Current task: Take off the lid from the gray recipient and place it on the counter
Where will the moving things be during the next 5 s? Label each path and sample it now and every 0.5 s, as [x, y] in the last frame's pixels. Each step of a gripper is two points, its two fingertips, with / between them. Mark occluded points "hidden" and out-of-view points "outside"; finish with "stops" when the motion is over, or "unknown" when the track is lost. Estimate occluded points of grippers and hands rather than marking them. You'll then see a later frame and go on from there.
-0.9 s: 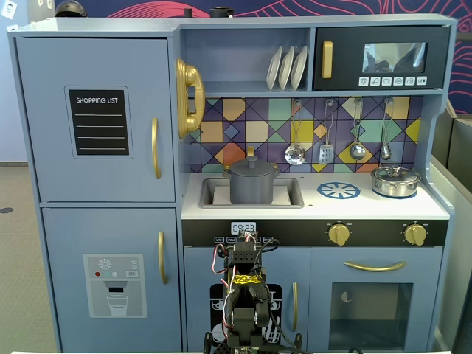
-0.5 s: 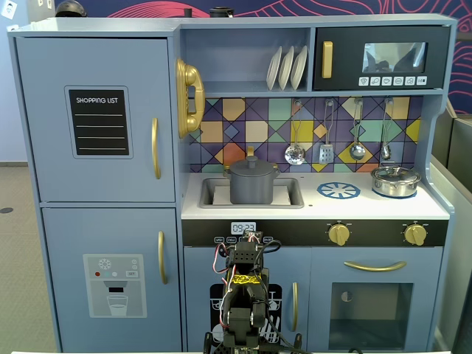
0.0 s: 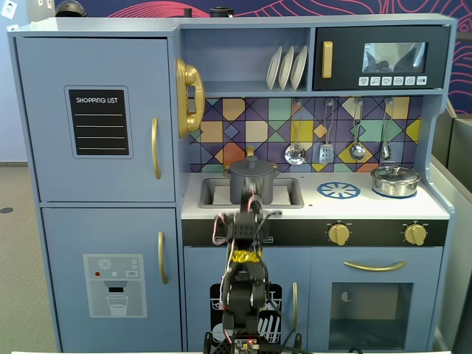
gray round lid: [252, 167] [252, 167] [252, 167] [252, 167] [252, 165] [265, 159] [305, 160] [331, 186] [335, 199] stops
black robot gripper: [246, 206]/[253, 206] [243, 164]/[258, 164] [244, 162]/[258, 162] [246, 161]/[257, 161] [246, 158]/[256, 158] [259, 151]/[268, 152] [299, 153]/[307, 155] [326, 177]/[334, 181] [332, 188]/[345, 194] [311, 200]/[324, 206] [274, 221]/[285, 224]

